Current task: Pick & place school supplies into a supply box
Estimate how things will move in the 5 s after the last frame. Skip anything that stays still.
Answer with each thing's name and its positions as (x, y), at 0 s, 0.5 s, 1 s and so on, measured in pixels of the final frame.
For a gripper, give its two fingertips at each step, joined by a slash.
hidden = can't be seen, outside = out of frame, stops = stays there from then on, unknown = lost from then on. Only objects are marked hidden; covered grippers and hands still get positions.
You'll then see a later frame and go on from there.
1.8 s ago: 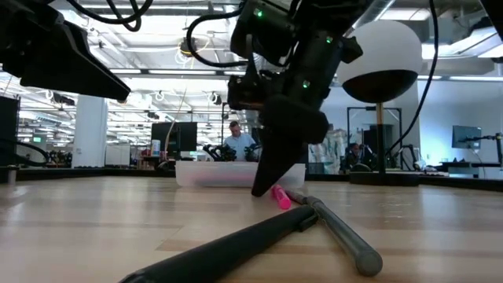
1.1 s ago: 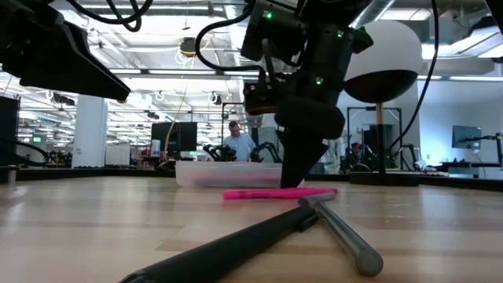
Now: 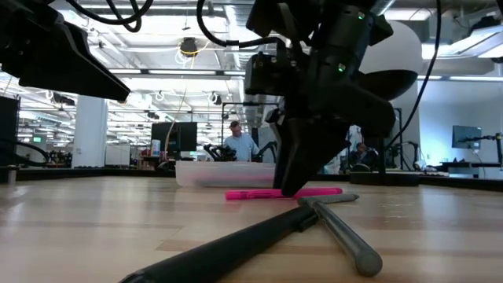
pink highlighter: (284, 193) (286, 193) (290, 192) (295, 192) (291, 192) (281, 183) (252, 148) (248, 145) (245, 168) (244, 177) (244, 177)
robot's right gripper: (286, 194)/(278, 190) (286, 196)/(282, 192) (290, 197)/(288, 195) (295, 198)/(293, 197) (290, 196)/(290, 196) (285, 191)/(285, 191) (246, 145)/(245, 144) (246, 143)/(246, 142) (246, 144)/(246, 142) (266, 132)/(263, 130) (306, 112)/(299, 113)

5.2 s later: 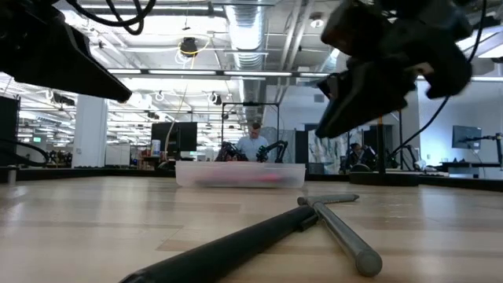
black pen: (226, 250) (226, 250) (226, 250) (226, 250) (226, 250) (226, 250) (224, 251) (198, 242) (154, 226) (111, 211) (97, 207)
robot's left gripper: (130, 95)/(128, 96) (220, 69)/(208, 53) (313, 142)/(300, 136) (321, 197)/(300, 203) (318, 196)/(285, 203) (338, 178)/(313, 182) (333, 236)/(308, 251) (275, 265)/(243, 281) (202, 223)/(171, 232) (160, 213)/(130, 219) (92, 218)/(51, 218)
robot's right gripper: (326, 134)/(318, 134) (330, 139)/(322, 137) (340, 139)/(331, 137) (341, 145)/(333, 142) stops

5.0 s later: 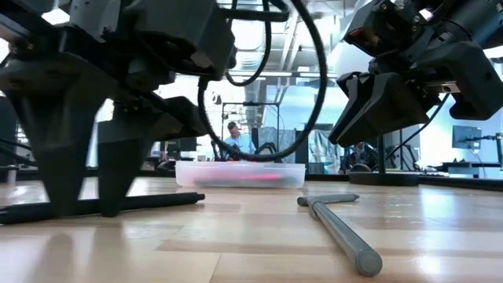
black pen: (97, 207) (85, 199) (89, 197) (89, 197) (89, 197) (90, 198) (89, 198) (91, 199) (116, 183) (167, 144) (220, 139)
robot's left gripper: (92, 218)/(51, 218) (62, 205)/(29, 209) (106, 169)/(74, 174) (137, 172)/(120, 182) (119, 204)/(101, 215) (113, 220)/(95, 228) (113, 224)/(101, 229) (114, 224)/(108, 226) (125, 207)/(121, 208) (174, 150)/(171, 152) (229, 136)/(229, 138)
robot's right gripper: (340, 145)/(332, 142) (340, 145)/(332, 142) (339, 144)/(332, 142) (340, 144)/(332, 142) (340, 145)/(333, 143) (344, 149)/(336, 146) (348, 154)/(340, 152) stops

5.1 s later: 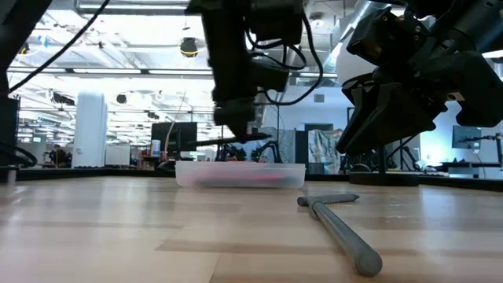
black pen: (230, 140) (230, 153) (230, 165) (229, 178) stops
gray pointed pen: (329, 200) (329, 200) (329, 200) (329, 200) (329, 200) (329, 200) (337, 200) (355, 200) (373, 199) stops
gray capped pen: (343, 234) (343, 234) (343, 234) (343, 234) (343, 234) (343, 234) (358, 236) (395, 239) stops
robot's left gripper: (239, 139)/(239, 140) (248, 145)/(248, 147) (243, 134)/(243, 141) (211, 56)/(209, 57) (143, 56)/(135, 49) (101, 15)/(80, 2) (100, 11)/outside (104, 10)/outside (103, 14)/(83, 1) (101, 18)/(81, 6) (101, 23)/(80, 12)
robot's right gripper: (348, 154)/(340, 152) (348, 154)/(340, 152) (348, 154)/(340, 152) (335, 169)/(328, 165) (323, 167)/(315, 165) (316, 158)/(307, 157) (319, 215)/(310, 211) (328, 225)/(320, 221) (355, 209)/(348, 207) (377, 213)/(371, 212) (378, 214)/(376, 213)

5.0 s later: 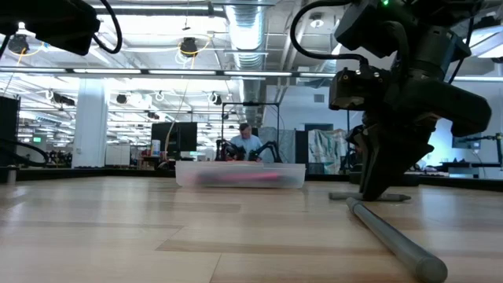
gray pointed pen: (369, 197) (366, 186) (352, 171) (296, 136) (251, 115) (251, 150) (250, 178) stops
robot's left gripper: (101, 23)/(80, 12) (100, 27)/(80, 16) (100, 28)/(80, 18) (100, 28)/(80, 18) (100, 30)/(79, 20) (99, 29)/(79, 19) (99, 29)/(79, 19) (99, 34)/(78, 25) (97, 44)/(77, 35) (98, 45)/(78, 37) (102, 44)/(85, 35)
robot's right gripper: (378, 214)/(376, 213) (386, 201)/(386, 201) (349, 172)/(349, 172) (273, 118)/(273, 118) (247, 106)/(247, 106) (244, 151)/(244, 151) (248, 155)/(249, 153) (249, 143)/(249, 139) (290, 138)/(286, 136) (335, 163)/(320, 160) (378, 162)/(346, 158)

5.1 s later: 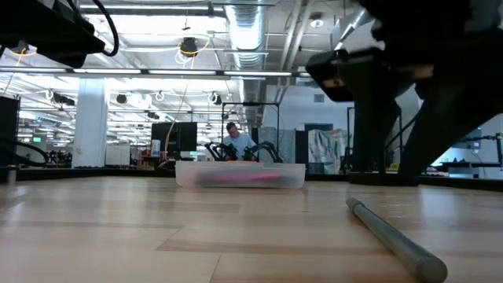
gray capped pen: (395, 239) (395, 216) (402, 214) (406, 211) (404, 208) (406, 207) (413, 206) (402, 200) (381, 190) (343, 169) (258, 118)
robot's left gripper: (104, 45)/(88, 36) (112, 48)/(100, 38) (121, 56)/(112, 49) (117, 62)/(106, 55) (114, 72)/(103, 67) (114, 72)/(103, 67) (114, 72)/(103, 67) stops
robot's right gripper: (398, 176)/(360, 168) (397, 225)/(356, 209) (382, 224)/(351, 213) (396, 231)/(378, 225) (397, 233)/(390, 230) (394, 216)/(385, 214) (415, 211)/(403, 208) (409, 215)/(405, 214) (401, 215)/(399, 214) (356, 171)/(356, 171) (251, 119)/(251, 119)

